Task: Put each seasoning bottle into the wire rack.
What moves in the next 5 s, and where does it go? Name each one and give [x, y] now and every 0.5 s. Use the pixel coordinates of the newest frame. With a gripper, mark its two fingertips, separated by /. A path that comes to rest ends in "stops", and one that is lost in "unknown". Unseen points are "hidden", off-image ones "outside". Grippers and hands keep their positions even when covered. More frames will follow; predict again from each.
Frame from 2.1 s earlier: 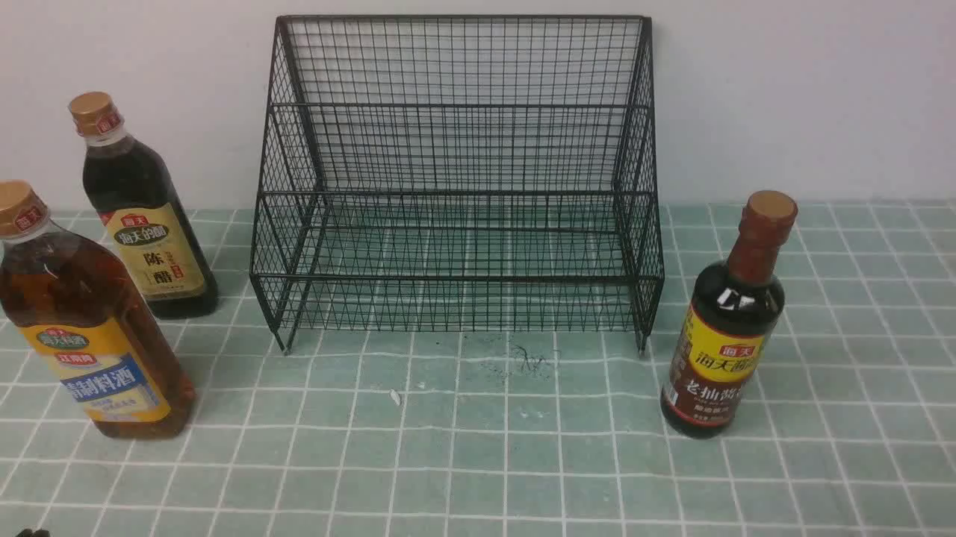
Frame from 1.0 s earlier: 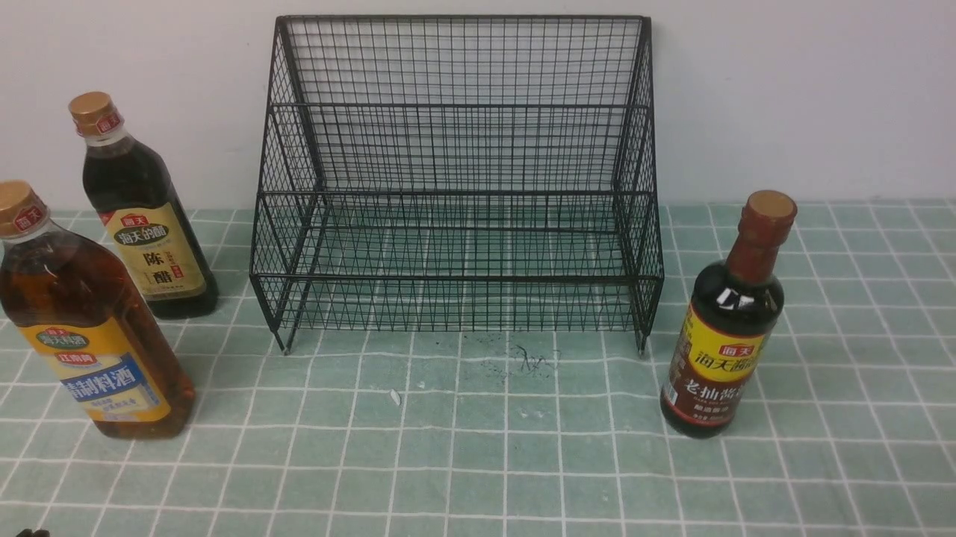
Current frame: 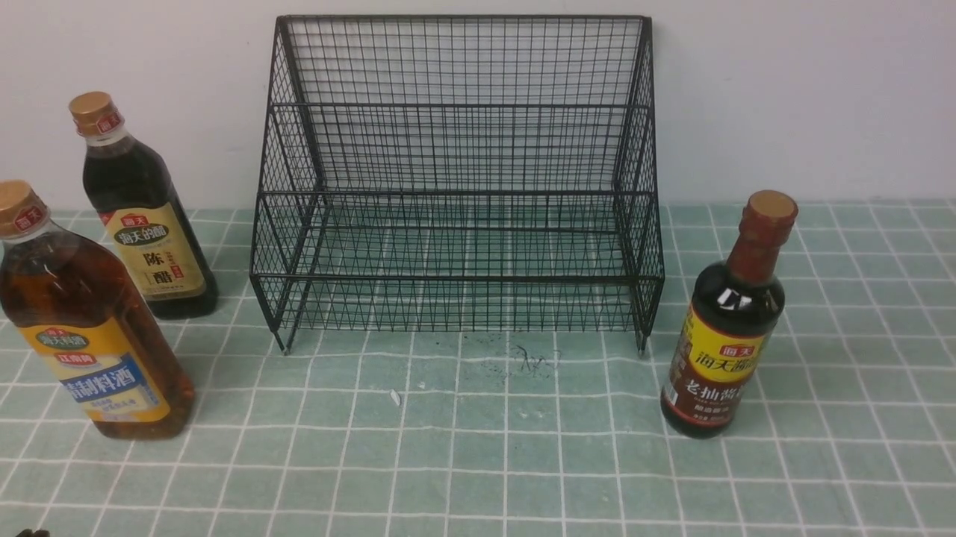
dark soy sauce bottle with red neck: [727, 324] [727, 324] [729, 326] [738, 337] [716, 289] [650, 252] [584, 216] [571, 208] stops
robot's right gripper: outside [824, 144]/[885, 130] [724, 216]/[794, 195] [737, 252]/[767, 241] [708, 121]/[738, 103] [570, 45]/[602, 26] [546, 144]/[573, 127] [590, 90]/[646, 63] outside outside outside

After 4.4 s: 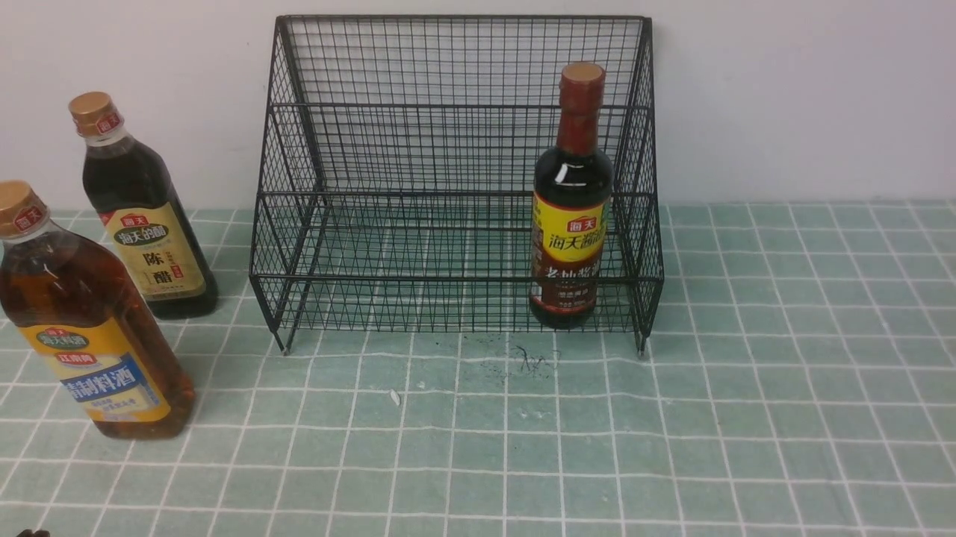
robot's left gripper: outside outside outside outside outside outside outside outside outside outside outside/[1, 140]

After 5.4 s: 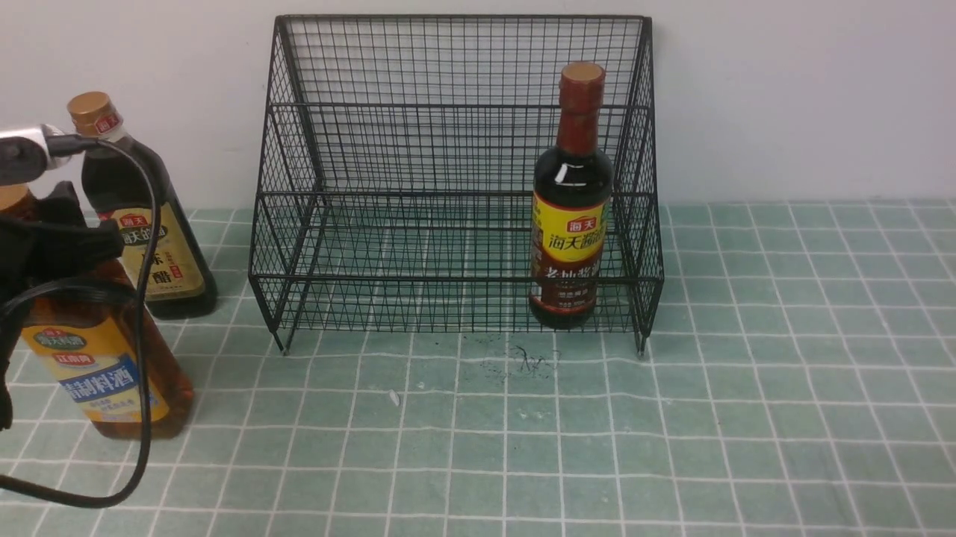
amber cooking wine bottle: [90, 322] [84, 312] [102, 109] [275, 52] [287, 81] [312, 132] [331, 150] [342, 152] stops
robot's left gripper: outside/[23, 181] outside/[27, 160] outside outside outside outside outside outside outside outside outside

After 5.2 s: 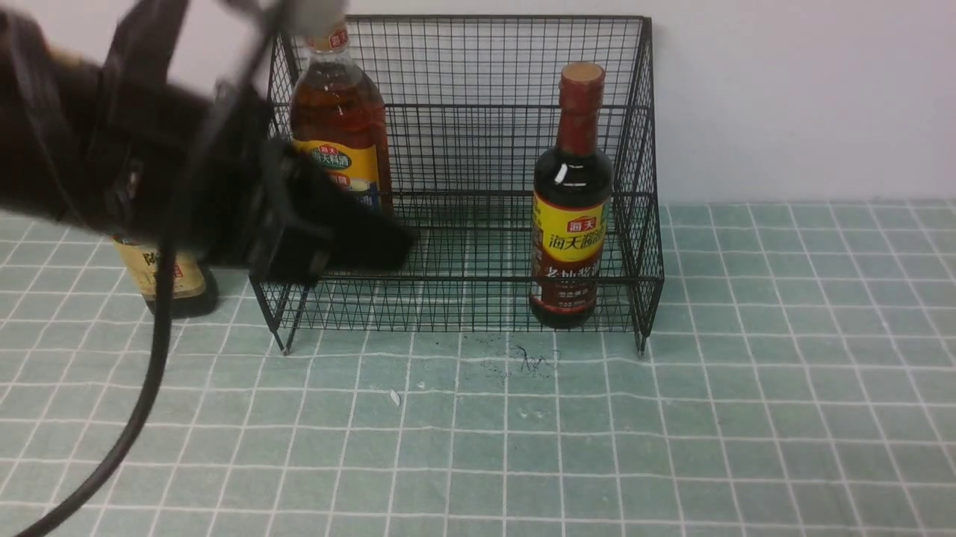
dark vinegar bottle with beige label: [143, 215] [143, 215] [143, 215] [146, 215] [109, 175] [79, 119] [183, 115] [277, 133] [316, 192] [333, 204] [345, 203]
robot's left gripper: [422, 152]/[425, 154] [52, 69]/[56, 69] outside/[54, 19] [43, 95]/[114, 91] [50, 94]/[96, 92] outside outside outside [238, 35]/[282, 36] [265, 76]/[305, 79] outside/[269, 3]

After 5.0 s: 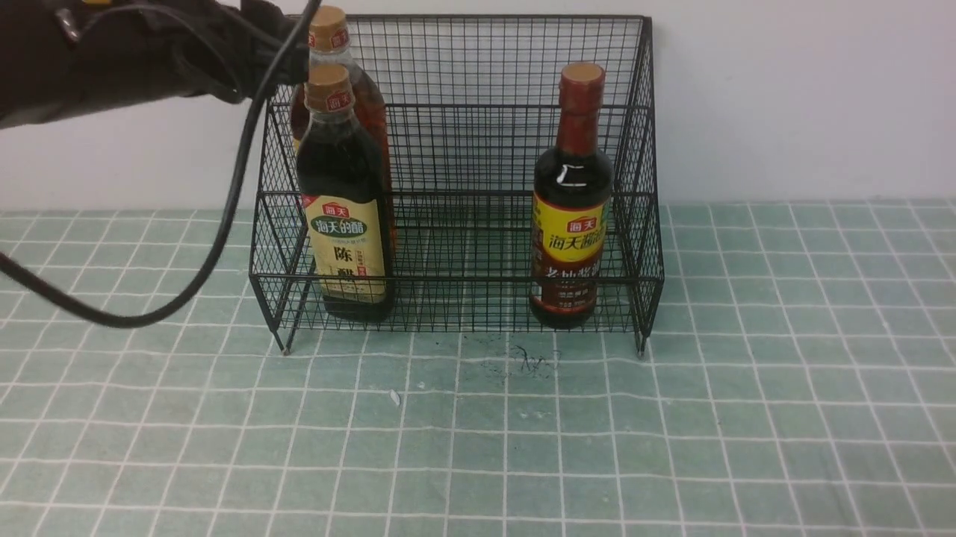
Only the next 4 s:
robot's left gripper: outside/[269, 3] outside outside outside outside outside outside stops

